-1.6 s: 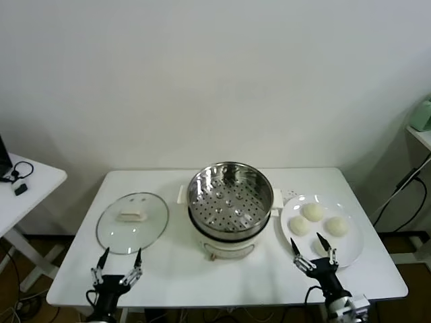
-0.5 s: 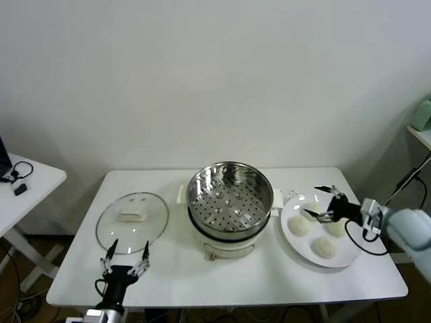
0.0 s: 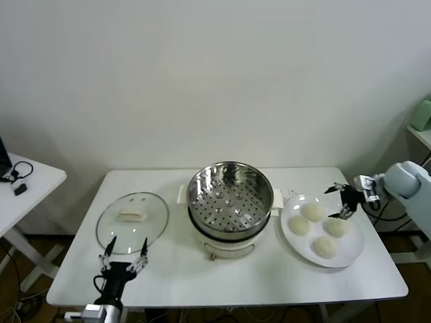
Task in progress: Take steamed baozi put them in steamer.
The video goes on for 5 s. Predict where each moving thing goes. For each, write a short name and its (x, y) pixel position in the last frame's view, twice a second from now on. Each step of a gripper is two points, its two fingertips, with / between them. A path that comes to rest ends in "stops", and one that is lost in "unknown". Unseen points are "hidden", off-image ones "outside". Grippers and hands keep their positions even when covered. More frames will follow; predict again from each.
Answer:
white baozi: (313, 212) (313, 212) (313, 212) (313, 211) (311, 209) (301, 173) (267, 159) (237, 175) (231, 186) stops
robot's left gripper: (115, 239)/(144, 240) (112, 239)/(142, 240) (111, 242)/(141, 243) (110, 243)/(140, 244) (110, 245)/(139, 245) (110, 247)/(140, 248) (112, 249)/(141, 250) stops
robot's right gripper: (325, 194)/(328, 217) (314, 198)/(320, 219) (310, 202)/(317, 222) (309, 204)/(316, 222) (307, 200)/(315, 217) (291, 165)/(305, 180) (252, 160)/(273, 167) (226, 176)/(247, 179) (221, 186)/(241, 188) (219, 189)/(243, 192) (229, 179)/(253, 183)

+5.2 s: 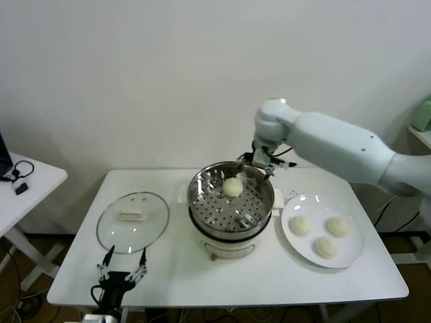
white baozi: (300, 225) (300, 225) (300, 225) (300, 225) (299, 225) (291, 211) (277, 187) (263, 164) (234, 183) (212, 199) (212, 203)
robot's right gripper: (243, 173)/(267, 184) (285, 180)/(298, 202) (300, 205)/(307, 227) (298, 216)/(304, 238) (295, 218)/(301, 237) (296, 215)/(300, 232) (293, 177)/(296, 194) (259, 159)/(261, 176) (218, 181)/(221, 198) (208, 195)/(211, 212) (209, 197)/(213, 214)

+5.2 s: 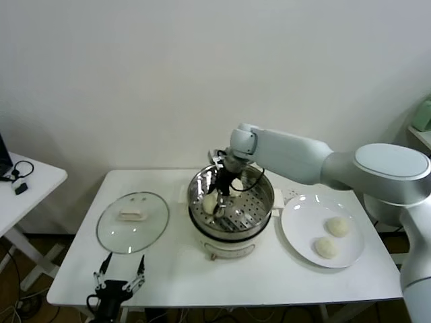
white baozi: (325, 247) (325, 247) (325, 247) (325, 247) (325, 247) (325, 247) (325, 247) (325, 244) (315, 197) (279, 166) (240, 192)
robot's left gripper: (110, 255)/(141, 256) (110, 255)/(141, 257) (110, 249)/(141, 251) (104, 242)/(135, 243) (103, 244)/(134, 245) (102, 245)/(133, 245) (101, 247)/(132, 246) (102, 247)/(133, 246) (103, 246)/(134, 246) (104, 249)/(135, 248) (101, 254)/(132, 253)
robot's right gripper: (208, 196)/(213, 215) (216, 187)/(222, 209) (267, 180)/(277, 203) (309, 208)/(320, 233) (325, 227)/(336, 252) (320, 235)/(331, 259) (319, 239)/(330, 260) (319, 237)/(329, 257) (306, 199)/(322, 217) (269, 167)/(292, 175) (229, 194)/(251, 195)

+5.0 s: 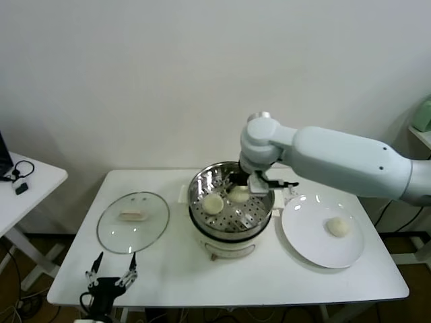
white baozi: (240, 192) (236, 214) (236, 217) stops
robot's left gripper: (101, 254)/(132, 253) (104, 256)/(135, 256) (104, 257)/(135, 257) (105, 257)/(135, 256) (104, 256)/(135, 256) (106, 250)/(137, 250) (108, 247)/(138, 247) stops
robot's right gripper: (229, 194)/(251, 195) (224, 216)/(246, 216) (226, 222)/(248, 221) (224, 224)/(249, 221) (225, 213)/(252, 212) (252, 174)/(275, 191) (311, 168)/(322, 192) (339, 198)/(349, 221) (338, 210)/(347, 232) (332, 215)/(339, 237) (334, 217)/(341, 237)

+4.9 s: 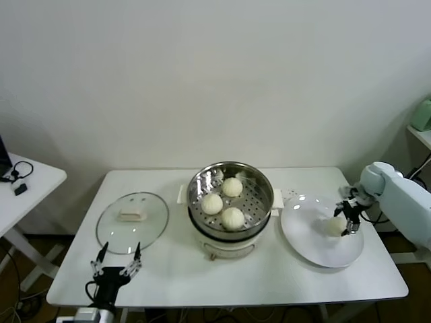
white baozi: (337, 226) (335, 217) (320, 192) (284, 169) (256, 178) (250, 196) (255, 200) stops
robot's left gripper: (106, 245)/(137, 244) (105, 245)/(135, 245) (108, 243)/(139, 242) (113, 242)/(144, 242) (112, 244)/(143, 245) (111, 245)/(142, 246) (111, 247)/(142, 247) (111, 246)/(142, 247) (112, 245)/(142, 246) (112, 243)/(142, 243) (114, 237)/(145, 238)
robot's right gripper: (333, 217)/(341, 237) (333, 216)/(339, 235) (324, 191)/(329, 209) (286, 155)/(290, 173) (254, 170)/(258, 188) (248, 188)/(252, 206) (253, 193)/(257, 211) (253, 192)/(258, 212) (250, 187)/(255, 208) (253, 175)/(256, 197) (273, 171)/(271, 195)

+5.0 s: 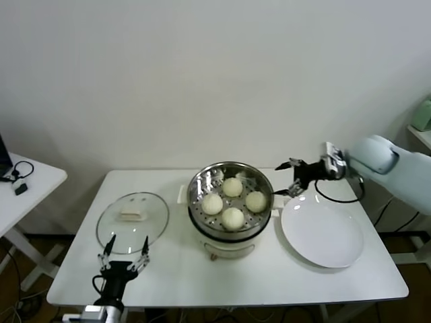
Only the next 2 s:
robot's right gripper: (272, 172)/(270, 196) (274, 173)/(265, 198) (300, 182)/(281, 200) (321, 213)/(296, 222) (321, 226)/(295, 231)

